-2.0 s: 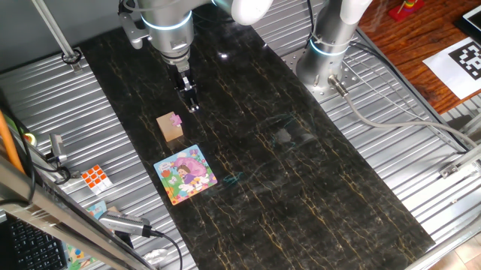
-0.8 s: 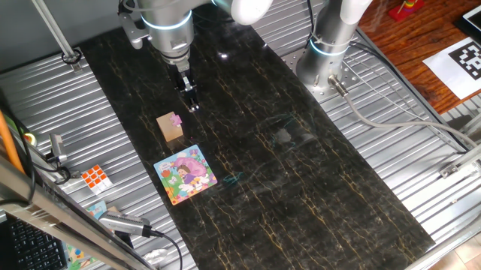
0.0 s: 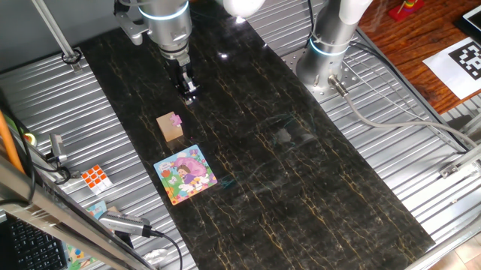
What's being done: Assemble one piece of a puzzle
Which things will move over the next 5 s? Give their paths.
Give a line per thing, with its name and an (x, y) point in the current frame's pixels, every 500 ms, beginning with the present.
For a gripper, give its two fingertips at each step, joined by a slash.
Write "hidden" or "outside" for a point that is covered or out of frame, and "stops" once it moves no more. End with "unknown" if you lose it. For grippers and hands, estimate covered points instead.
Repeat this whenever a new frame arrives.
gripper: (188, 101)/(184, 98) (186, 100)/(186, 100) (186, 100)/(186, 100) (186, 99)/(186, 99) (186, 99)/(186, 99) (186, 99)/(186, 99) (178, 104)/(178, 104) (178, 110)/(175, 106) (181, 116)/(178, 112) (183, 121)/(178, 114) (183, 122)/(177, 114)

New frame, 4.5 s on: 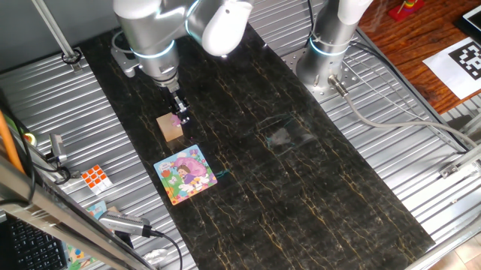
pink puzzle piece: (176, 120) (176, 120) (177, 120) (186, 126) (198, 133) stops
gripper: (183, 121)/(178, 114) (183, 122)/(177, 114) (184, 122)/(178, 114) (182, 121)/(179, 116) (182, 119)/(179, 115) (187, 115)/(184, 111) (188, 119)/(185, 115) (190, 126)/(187, 122) stops

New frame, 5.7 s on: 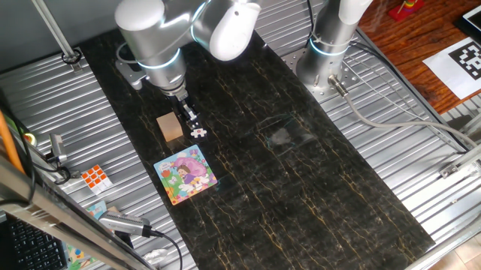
gripper: (192, 126)/(188, 122) (197, 130)/(190, 123) (201, 135)/(194, 127) (204, 136)/(197, 129) (208, 138)/(196, 128) (206, 137)/(197, 129) stops

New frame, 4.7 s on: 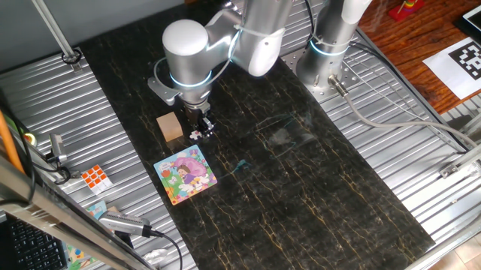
pink puzzle piece: (196, 135) (197, 134) (193, 131) (189, 128) (186, 126) (184, 124) (157, 119) (129, 114) stops
gripper: (203, 136)/(198, 131) (203, 135)/(198, 130) (200, 131)/(194, 126) (198, 125)/(191, 121) (192, 124)/(186, 119) (192, 123)/(186, 119) (191, 124)/(185, 120) (192, 124)/(183, 118) (187, 123)/(177, 117) stops

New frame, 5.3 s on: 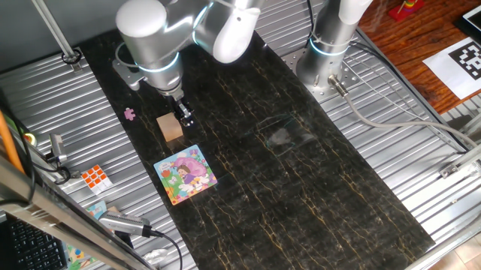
gripper: (186, 124)/(179, 116) (180, 120)/(173, 112) (159, 115)/(152, 108) (158, 113)/(150, 106) (158, 112)/(150, 105) (158, 113)/(150, 106) (159, 115)/(149, 103) (158, 113)/(150, 105) (145, 110)/(134, 100) (138, 113)/(128, 102) (135, 117)/(125, 106)

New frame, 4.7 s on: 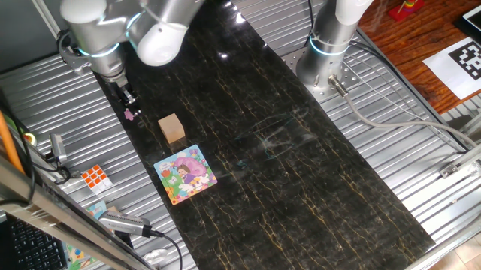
gripper: (135, 115)/(125, 104) (134, 119)/(125, 108) (134, 121)/(125, 109) (133, 122)/(125, 110) (133, 122)/(125, 110) (132, 120)/(126, 111) (133, 119)/(127, 110) (137, 117)/(130, 108) (145, 121)/(138, 112) (153, 128)/(146, 118) (161, 133)/(154, 123)

